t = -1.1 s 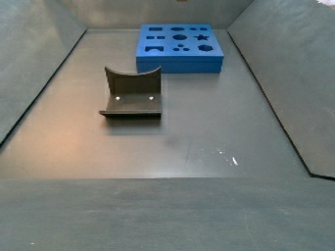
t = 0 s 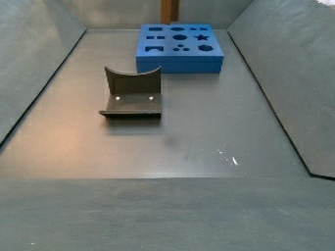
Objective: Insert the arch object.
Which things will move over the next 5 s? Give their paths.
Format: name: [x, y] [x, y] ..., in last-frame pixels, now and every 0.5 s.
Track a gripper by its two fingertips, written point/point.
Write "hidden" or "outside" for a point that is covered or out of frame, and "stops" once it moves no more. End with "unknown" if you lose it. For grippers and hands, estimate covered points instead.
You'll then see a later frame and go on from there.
brown arch peg: [170, 11] [170, 14] [167, 18] [163, 24] [159, 25] [158, 25] [155, 25] [150, 25] [145, 25] [145, 25] [149, 26]
robot gripper: outside outside outside [154, 6]/[159, 2] [150, 6]/[155, 2] [148, 5]/[153, 1] [145, 5]/[150, 1] [139, 10]/[145, 6] [133, 18]/[140, 14] [134, 19]/[140, 15] [139, 22]/[144, 18]

